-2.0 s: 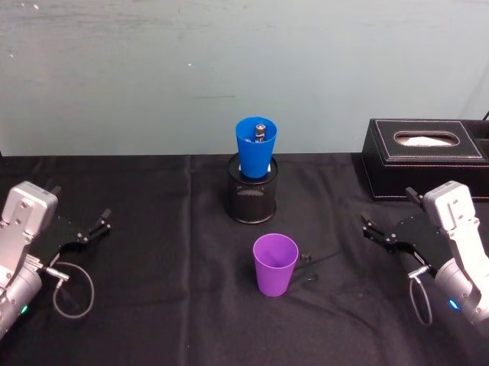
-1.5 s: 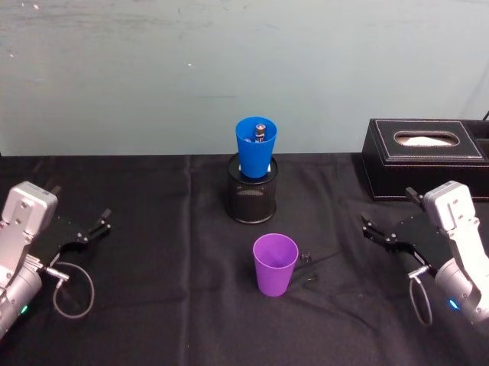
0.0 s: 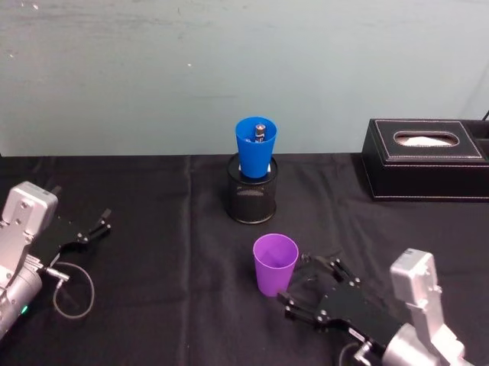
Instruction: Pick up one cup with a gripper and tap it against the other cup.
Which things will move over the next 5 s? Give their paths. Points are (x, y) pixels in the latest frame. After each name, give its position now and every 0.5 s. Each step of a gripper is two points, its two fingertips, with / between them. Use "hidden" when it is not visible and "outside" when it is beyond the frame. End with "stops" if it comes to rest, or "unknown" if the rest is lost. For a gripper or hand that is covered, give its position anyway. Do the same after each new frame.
purple cup: (275, 264) (275, 263) (274, 263) (272, 262) (272, 262) (273, 252) (274, 228) (274, 205) stops
robot's right gripper: (279, 293)/(314, 260) (263, 272)/(299, 241) (251, 263)/(285, 232) (247, 262)/(281, 233) (246, 262)/(279, 234) (250, 252)/(277, 229) (248, 216)/(277, 193) (247, 193)/(277, 171) stops

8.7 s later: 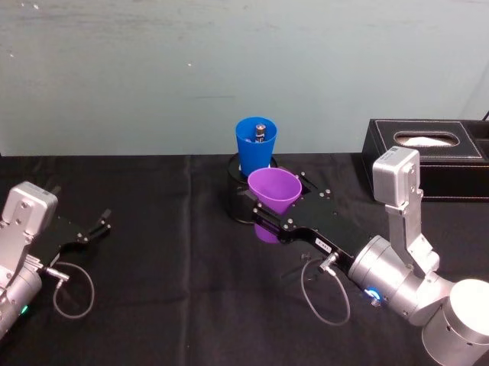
purple cup: (274, 204) (274, 204) (274, 204) (274, 204) (264, 200) (261, 177) (258, 159) (260, 144) (261, 137) stops
robot's right gripper: (247, 196)/(277, 174) (247, 196)/(277, 174) (247, 196)/(277, 174) (247, 196)/(277, 174) (238, 192)/(267, 171) (236, 168)/(265, 150) (235, 149)/(264, 132) (237, 135)/(266, 118) (238, 128)/(267, 112) stops

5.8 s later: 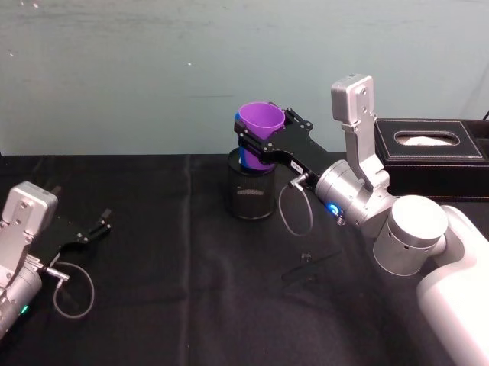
purple cup: (261, 134) (261, 134) (261, 134) (261, 134) (261, 134) (261, 134) (261, 134) (261, 134) (261, 134) (260, 144) (258, 167)

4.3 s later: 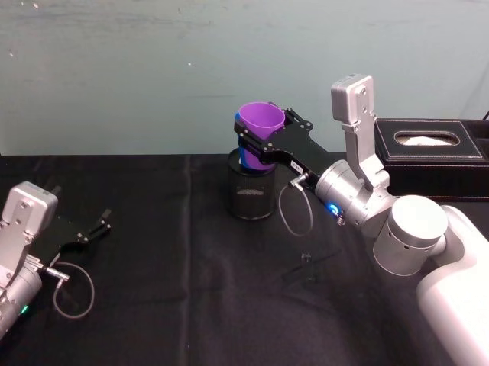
purple cup: (261, 134) (259, 158) (256, 181) (259, 216) (267, 249) (269, 262) (268, 265) (266, 269) stops
robot's right gripper: (238, 125)/(267, 109) (236, 126)/(266, 109) (230, 153)/(260, 134) (235, 215)/(264, 194) (244, 243)/(272, 224) (245, 255)/(274, 236) (244, 260)/(273, 240) (240, 263)/(277, 238) (239, 239)/(280, 211) (281, 209)/(325, 190) (325, 210)/(371, 199)

